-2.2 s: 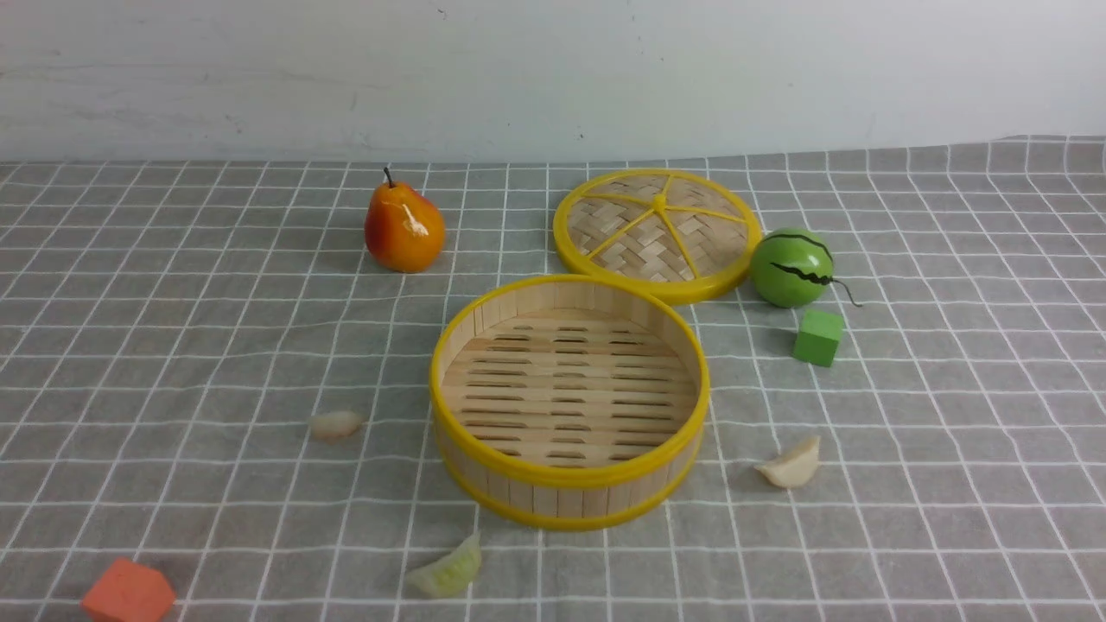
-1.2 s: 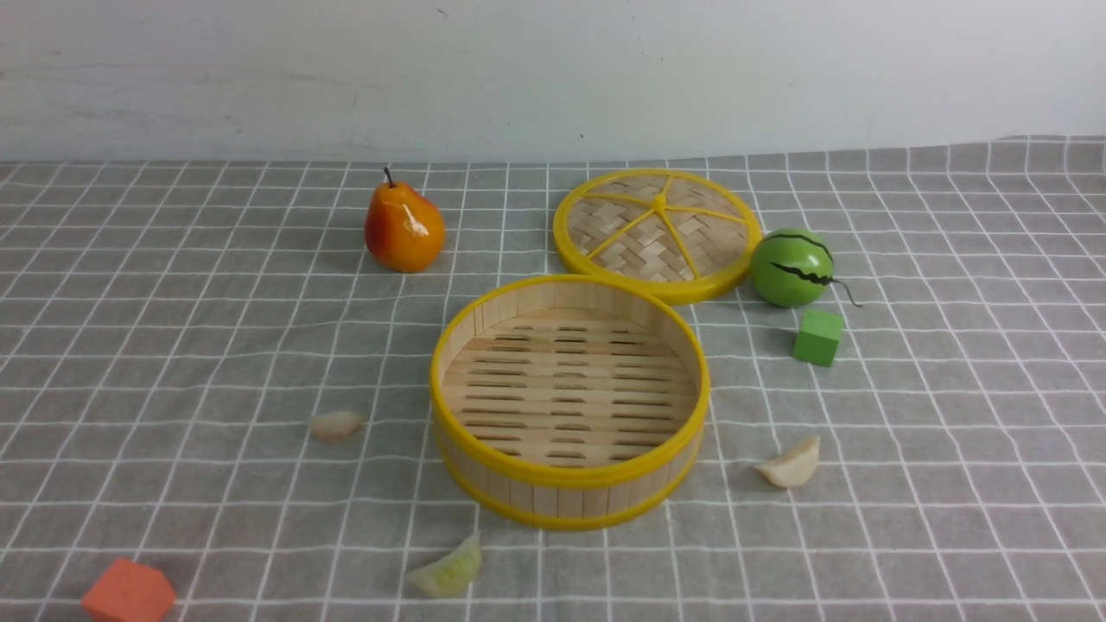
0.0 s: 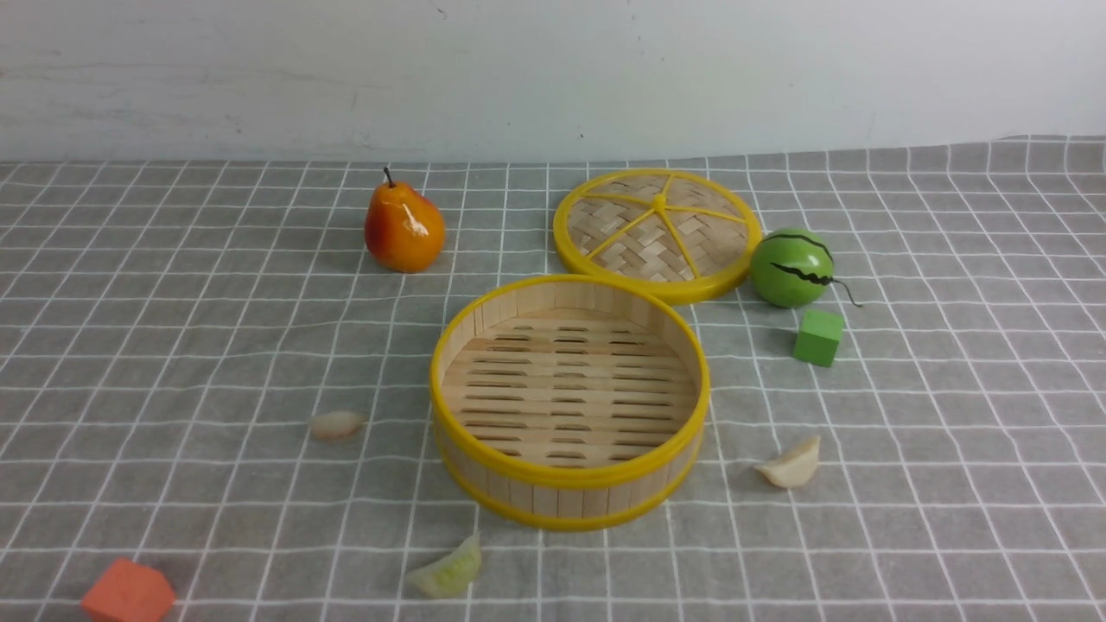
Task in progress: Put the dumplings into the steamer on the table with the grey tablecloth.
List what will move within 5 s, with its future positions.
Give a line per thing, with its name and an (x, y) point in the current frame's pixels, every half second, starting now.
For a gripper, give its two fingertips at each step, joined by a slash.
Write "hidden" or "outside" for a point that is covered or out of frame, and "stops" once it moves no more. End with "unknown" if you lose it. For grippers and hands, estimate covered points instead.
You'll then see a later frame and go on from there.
small white dumpling: (335, 425) (335, 425) (335, 425) (335, 425) (335, 425) (335, 425) hidden hidden hidden hidden (548, 366)
robot's left gripper: outside outside/(93, 617) (17, 560)/(35, 551) (68, 490)/(68, 490) (273, 392)/(316, 403) (304, 381)/(343, 409) (320, 417)/(351, 442) (364, 314)/(384, 322) (646, 345)/(668, 353) (609, 369)/(647, 380) (565, 241)/(642, 265)
robot's right gripper: outside outside outside (1007, 470)/(1007, 470) (953, 520)/(954, 519) (986, 513)/(989, 511) (986, 514)/(990, 511) (986, 515)/(992, 510) (1014, 533)/(1021, 525) (1026, 550)/(1033, 539) (1018, 551)/(1026, 537)

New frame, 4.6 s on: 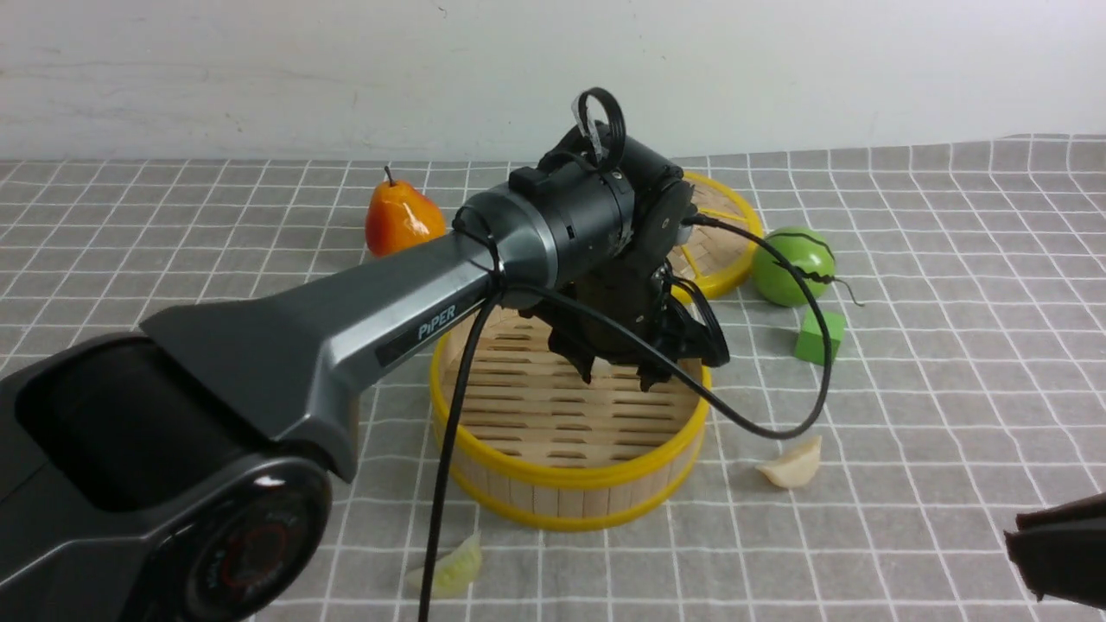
pale green dumpling: (448, 570) (448, 570) (448, 570) (448, 574) (461, 470) (556, 394) (574, 411) stops
robot's left gripper: (596, 368)/(648, 382) (548, 212)/(629, 236) (365, 521)/(440, 563) (438, 550)/(492, 589) (468, 452)/(498, 467) (558, 385)/(585, 395) (548, 385)/(597, 406) (478, 160)/(509, 171) (248, 460)/(248, 460) (187, 516)/(187, 516) (182, 517)/(182, 517)
robot's right gripper: (1022, 556)/(1029, 544) (1017, 550)/(1026, 536) (1014, 543)/(1024, 528) (1013, 540)/(1024, 524) (1011, 532)/(1023, 514) (1010, 533)/(1023, 514) (1017, 491)/(1032, 476) (899, 470)/(903, 469) (776, 441)/(848, 449) (756, 478)/(805, 480) (775, 483)/(805, 482)

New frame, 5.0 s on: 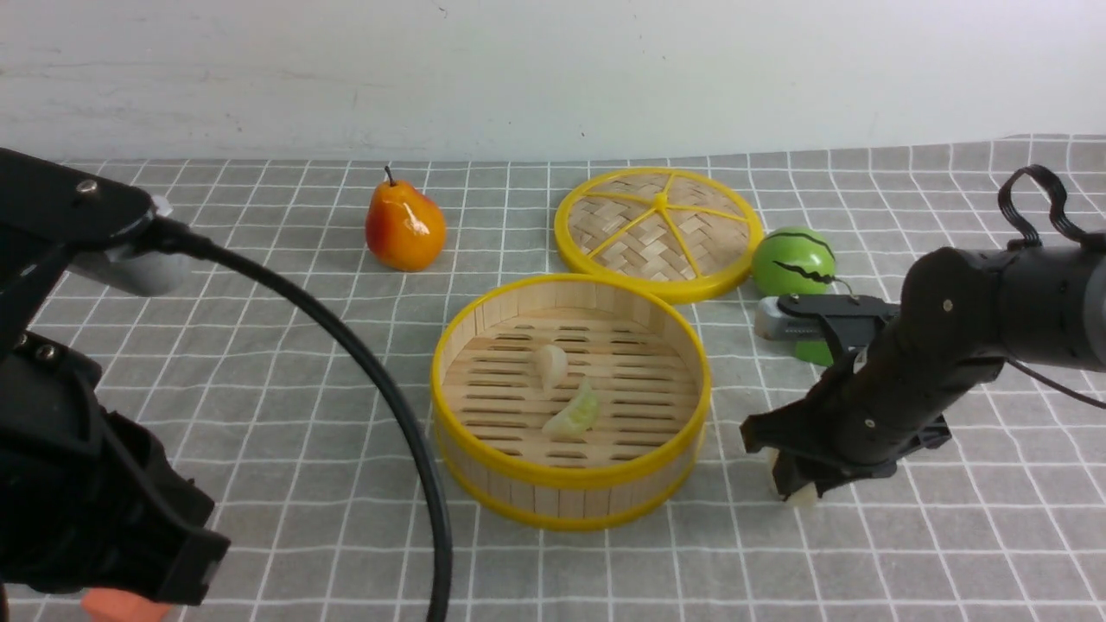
cream crescent dumpling: (791, 479) (703, 416) (628, 361) (610, 339) stops
robot's left gripper: (182, 517)/(182, 517) (151, 520)/(151, 520) (142, 523)/(142, 523) outside outside outside outside stops
robot's right gripper: (775, 483)/(805, 482) (622, 322)/(650, 311) (607, 366)/(645, 351) (597, 254)/(623, 246) (734, 253)/(735, 253) (891, 294)/(893, 293) (905, 329)/(907, 327) outside outside stops

